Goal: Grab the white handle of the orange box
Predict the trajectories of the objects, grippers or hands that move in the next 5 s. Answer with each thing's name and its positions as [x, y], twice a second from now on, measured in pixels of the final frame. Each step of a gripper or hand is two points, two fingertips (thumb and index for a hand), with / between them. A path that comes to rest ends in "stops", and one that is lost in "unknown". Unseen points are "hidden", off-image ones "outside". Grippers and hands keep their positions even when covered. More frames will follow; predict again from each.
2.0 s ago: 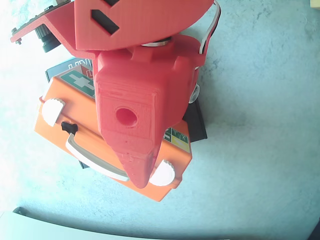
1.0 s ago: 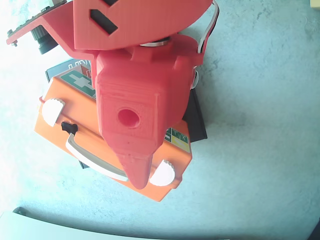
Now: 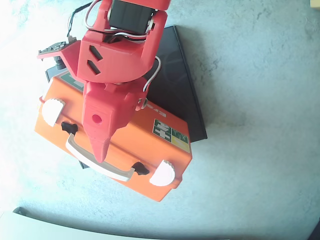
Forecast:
red robot gripper: [99, 162]/[106, 148] [102, 145]/[118, 123] [112, 145]/[122, 119] [114, 161]/[122, 130] [116, 168]/[122, 135] [116, 176]/[121, 142] [113, 187]/[117, 152] [102, 169]/[110, 136] [100, 168]/[105, 135] [104, 175]/[101, 139] [114, 182]/[110, 145]

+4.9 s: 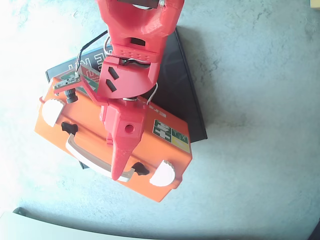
orange first aid box with white handle: [114, 131] [114, 131] [114, 132] [114, 134] [112, 134] [115, 131] [122, 130] stops
red robot gripper: [114, 180]/[110, 144] [113, 188]/[110, 151] [112, 193]/[110, 156] [114, 189]/[112, 154] [120, 185]/[116, 154] [105, 223]/[103, 187] [93, 206]/[101, 171] [80, 212]/[93, 174] [73, 218]/[88, 178] [93, 184]/[104, 153] [110, 159]/[116, 134]
human hand: outside outside [316, 218]/[312, 239] outside outside outside [317, 202]/[311, 238] outside outside outside outside

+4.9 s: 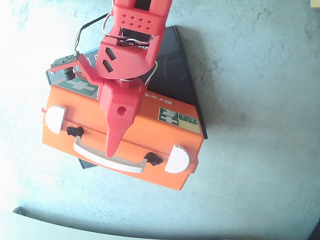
orange first aid box with white handle: [122, 130] [122, 130] [121, 131] [121, 134] [122, 130] [122, 130] [122, 130] [122, 131] [121, 135] [119, 148] [109, 178]
red robot gripper: [109, 157]/[116, 133] [112, 165]/[118, 138] [117, 174]/[120, 144] [119, 181]/[122, 149] [108, 172]/[114, 143] [116, 184]/[120, 152] [124, 196]/[126, 161] [127, 204]/[128, 167] [116, 198]/[119, 163] [103, 200]/[109, 175] [68, 220]/[82, 211]
human hand: outside outside outside outside outside outside outside [319, 221]/[312, 228] [319, 223]/[306, 232] outside outside

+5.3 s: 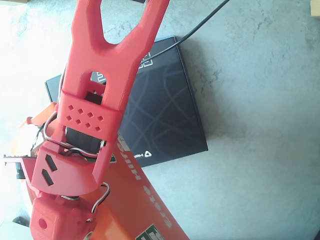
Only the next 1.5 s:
orange first aid box with white handle: [100, 201] [105, 148] [147, 208] [157, 212]
red robot gripper: [45, 239]/[62, 239] [68, 239]/[77, 234] outside outside

